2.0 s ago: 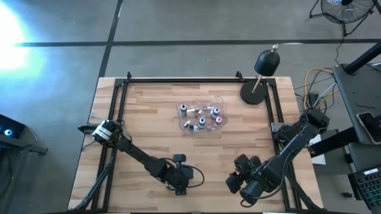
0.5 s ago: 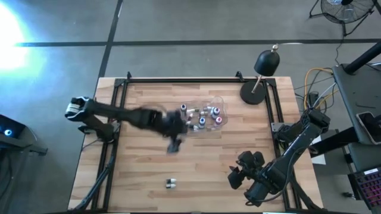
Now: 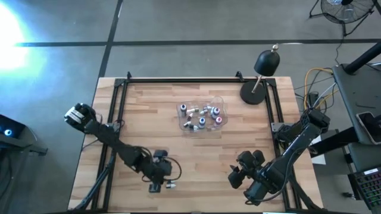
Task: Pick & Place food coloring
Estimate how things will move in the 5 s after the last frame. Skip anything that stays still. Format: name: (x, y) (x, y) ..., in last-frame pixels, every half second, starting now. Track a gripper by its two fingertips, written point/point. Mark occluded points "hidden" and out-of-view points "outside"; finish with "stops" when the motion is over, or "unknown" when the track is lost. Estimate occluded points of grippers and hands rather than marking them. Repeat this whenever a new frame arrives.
dark-capped food coloring bottle: (171, 181) hidden hidden hidden hidden hidden hidden (168, 172) (168, 170) hidden hidden
robot's left gripper: (171, 172)/(170, 180) (175, 175)/(175, 182) (172, 169)/(173, 175) (170, 165)/(172, 172) (166, 164)/(164, 171) (163, 170)/(162, 177) (165, 168)/(164, 175) (166, 168)/(165, 175) (163, 168)/(167, 172) (166, 167)/(171, 170) (167, 165)/(171, 169)

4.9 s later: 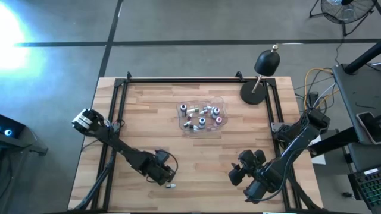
robot's left gripper: (166, 167)/(171, 170) (170, 165)/(168, 172) (169, 167)/(165, 172) (167, 168)/(164, 172) (168, 169)/(165, 173) (166, 170)/(164, 172) (168, 168)/(167, 170) (188, 125)/(189, 126) (190, 109)/(191, 114) (176, 140)/(174, 147) (168, 172)/(167, 179)
robot's right gripper: (232, 163)/(238, 159) (232, 163)/(238, 158) (233, 163)/(239, 158) (233, 163)/(239, 158) (233, 163)/(239, 159) (234, 163)/(240, 159) (234, 163)/(240, 159) (234, 158)/(241, 154) (235, 156)/(242, 153) (235, 157)/(241, 153) (229, 164)/(235, 160)

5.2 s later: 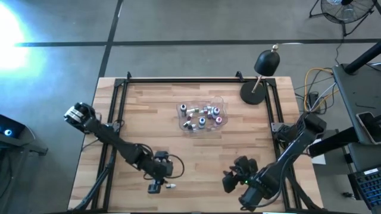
white food coloring bottle: (171, 186) hidden hidden hidden hidden hidden hidden (190, 112) stops
robot's left gripper: (170, 176)/(169, 182) (177, 180)/(176, 187) (174, 180)/(175, 186) (173, 182)/(173, 188) (174, 180)/(174, 186) (173, 178)/(173, 180) (184, 137)/(184, 139) (190, 107)/(191, 112) (182, 109)/(185, 116) (169, 127)/(171, 134) (159, 148)/(158, 155)
robot's right gripper: (224, 171)/(230, 167) (223, 177)/(229, 174) (225, 179)/(229, 175) (225, 178)/(230, 175) (225, 178)/(230, 175) (225, 177)/(229, 174) (222, 174)/(225, 171) (223, 162)/(227, 160) (223, 162)/(227, 160) (214, 170)/(217, 166) (197, 174)/(197, 169)

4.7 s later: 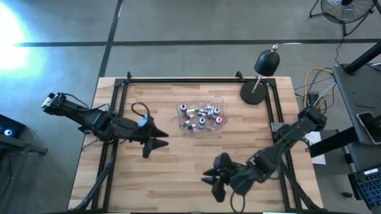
robot's left gripper: (167, 134)/(168, 141) (155, 147)/(153, 154) (160, 133)/(157, 140) (158, 119)/(156, 126) (156, 123)/(154, 129) (155, 130)/(154, 135) (150, 121)/(150, 126) stops
robot's right gripper: (202, 179)/(204, 174) (208, 157)/(209, 153) (235, 135)/(233, 131) (238, 129)/(237, 125) (236, 135)/(235, 131) (236, 138)/(236, 134) (238, 130)/(238, 126) (241, 116)/(242, 113) (241, 118)/(241, 115) stops

